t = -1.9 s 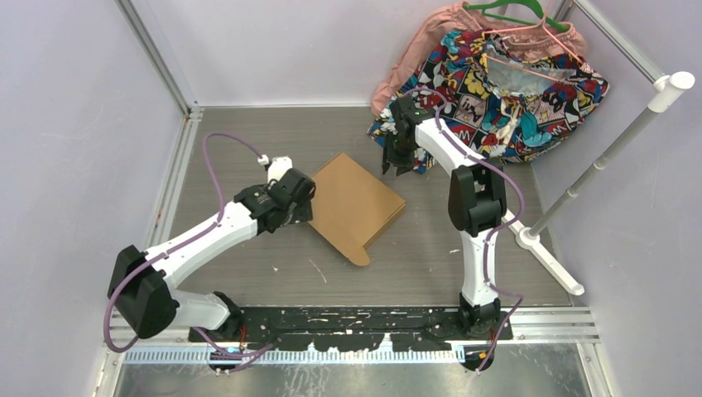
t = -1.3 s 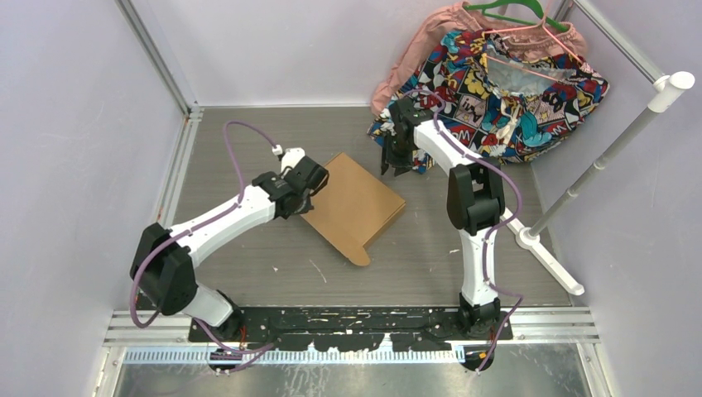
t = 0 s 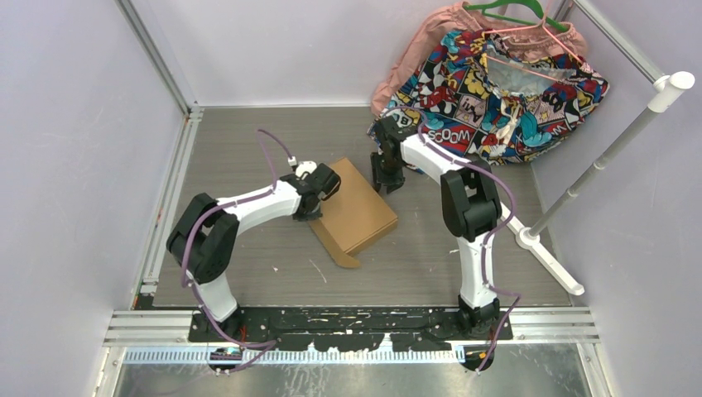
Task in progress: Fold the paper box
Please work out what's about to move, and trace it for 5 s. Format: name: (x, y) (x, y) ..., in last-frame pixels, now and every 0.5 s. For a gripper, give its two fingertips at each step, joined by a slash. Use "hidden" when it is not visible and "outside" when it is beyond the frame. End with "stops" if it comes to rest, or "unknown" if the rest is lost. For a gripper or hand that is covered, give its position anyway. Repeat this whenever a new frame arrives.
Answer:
brown cardboard box: (351, 209) (348, 216) (351, 213) (355, 210) (360, 208) (369, 209) (374, 211) (367, 211) (361, 211) stops
robot's left gripper: (304, 216)/(305, 216) (303, 219)/(303, 218) (312, 212)/(313, 212) (322, 205)/(323, 204) (325, 202)/(326, 202) (330, 205)/(330, 205) (331, 206)/(332, 206) (331, 206)/(332, 206) (324, 203)/(329, 200) stops
robot's right gripper: (376, 193)/(387, 192) (376, 206)/(384, 205) (386, 205)/(395, 204) (391, 210)/(399, 210) (396, 211)/(405, 211) (405, 201)/(422, 202) (410, 195)/(426, 197) (403, 200)/(418, 201) (396, 207)/(411, 208) stops

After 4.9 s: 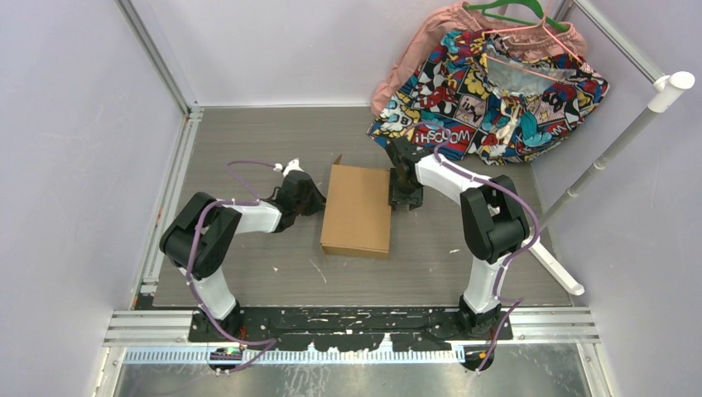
brown cardboard box: (358, 211) (356, 212) (354, 214) (352, 216) (352, 216) (352, 216) (350, 212) (344, 200) (338, 188) stops
robot's left gripper: (325, 203)/(328, 201) (325, 203)/(327, 202) (310, 211)/(314, 209) (284, 215)/(288, 213) (307, 157)/(311, 156) (339, 170)/(343, 169) (327, 186)/(330, 185) (318, 184)/(321, 183) (304, 174)/(310, 173) (283, 135)/(297, 129) (292, 138)/(301, 133)
robot's right gripper: (395, 208)/(409, 209) (395, 209)/(409, 209) (396, 208)/(412, 209) (406, 195)/(427, 198) (387, 224)/(406, 223) (371, 253)/(390, 250) (371, 267)/(390, 266) (374, 262)/(392, 261) (387, 228)/(404, 230) (379, 215)/(405, 218) (386, 209)/(410, 213)

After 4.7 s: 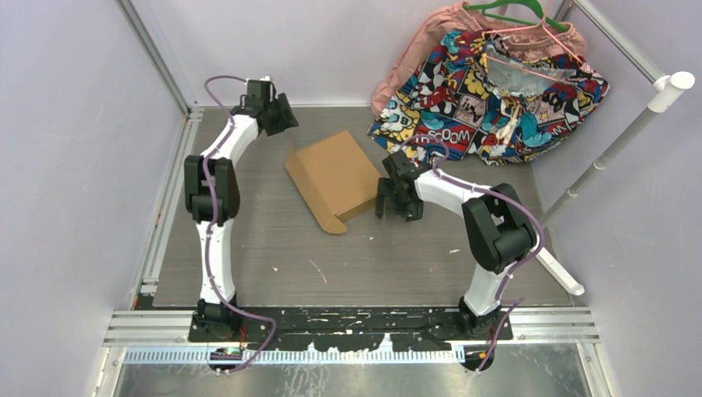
brown cardboard box: (335, 180) (338, 187) (341, 195) (349, 203) stops
robot's left gripper: (285, 129)/(298, 124) (296, 150)/(304, 146) (291, 187)/(299, 183) (288, 213)/(299, 209) (261, 209)/(289, 198) (277, 215)/(306, 208) (284, 222)/(311, 216) (286, 221)/(312, 215) (278, 215)/(308, 209) (284, 219)/(310, 212) (300, 216)/(321, 211)
robot's right gripper: (382, 216)/(407, 219) (386, 206)/(409, 210) (390, 204)/(412, 209) (411, 202)/(435, 208) (409, 189)/(436, 194) (391, 204)/(420, 204) (390, 213)/(417, 212) (390, 213)/(417, 212) (390, 207)/(420, 210) (380, 204)/(402, 213) (375, 202)/(395, 211)

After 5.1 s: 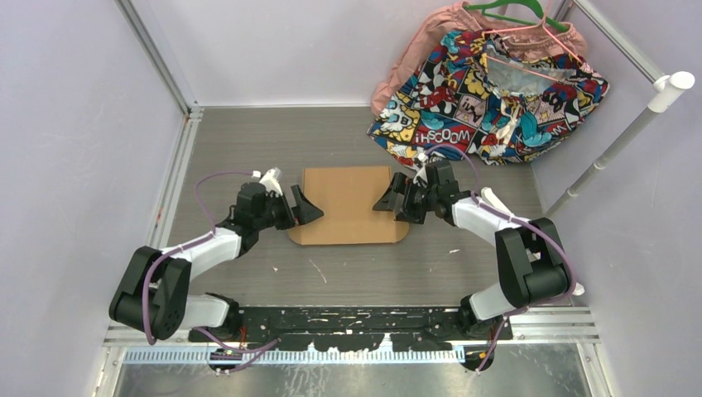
brown cardboard box: (349, 206) (349, 206) (349, 206) (346, 202) (343, 200) (341, 209) (340, 218) (339, 214) (338, 207) stops
robot's left gripper: (301, 217)/(322, 212) (302, 217)/(322, 212) (301, 217)/(321, 212) (299, 212)/(319, 208) (294, 200)/(316, 194) (290, 212)/(313, 202) (288, 213)/(311, 200) (287, 210)/(309, 195) (287, 194)/(307, 176) (282, 198)/(301, 179) (280, 196)/(299, 177)
robot's right gripper: (375, 207)/(396, 217) (374, 206)/(394, 216) (374, 206)/(394, 216) (375, 198)/(395, 208) (374, 195)/(392, 207) (374, 191)/(391, 207) (374, 194)/(391, 212) (373, 192)/(390, 211) (373, 175)/(389, 195) (379, 175)/(393, 196) (381, 173)/(397, 193)

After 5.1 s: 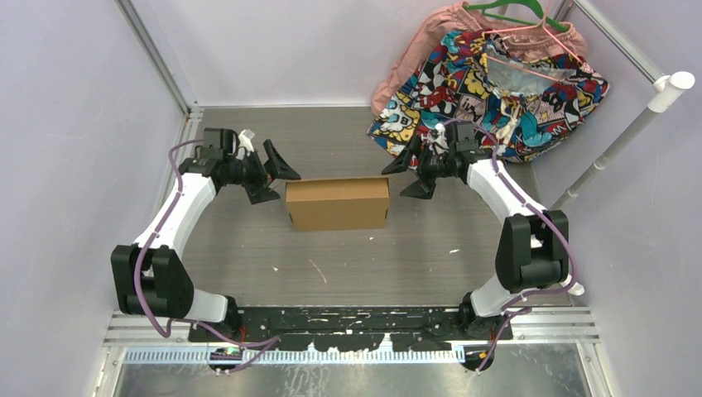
robot's right gripper: (384, 172)/(401, 192) (412, 165)/(431, 176) (402, 177)/(423, 171) (399, 177)/(419, 168) (397, 177)/(414, 169) (392, 179)/(405, 172) (391, 178)/(401, 173) (392, 175)/(397, 173) stops

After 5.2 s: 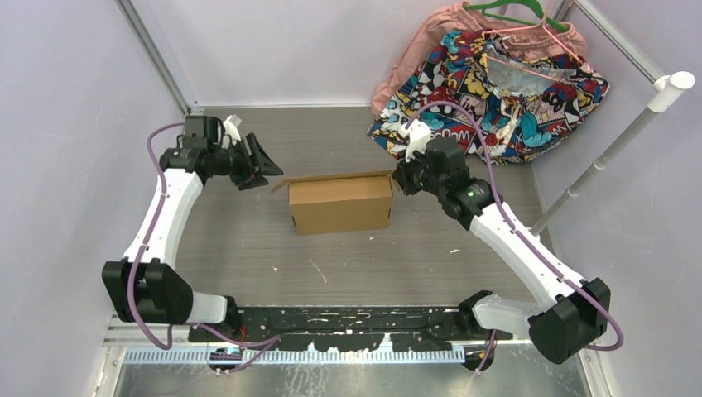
robot's left gripper: (269, 181)/(281, 172) (270, 177)/(274, 174) (267, 174)/(267, 173) (268, 178)/(279, 178) (269, 179)/(277, 180) (274, 181)/(282, 183) (273, 181)/(281, 182) (274, 179)/(282, 180) (278, 178)/(281, 178) (278, 174)/(280, 174) (277, 171)/(280, 171)

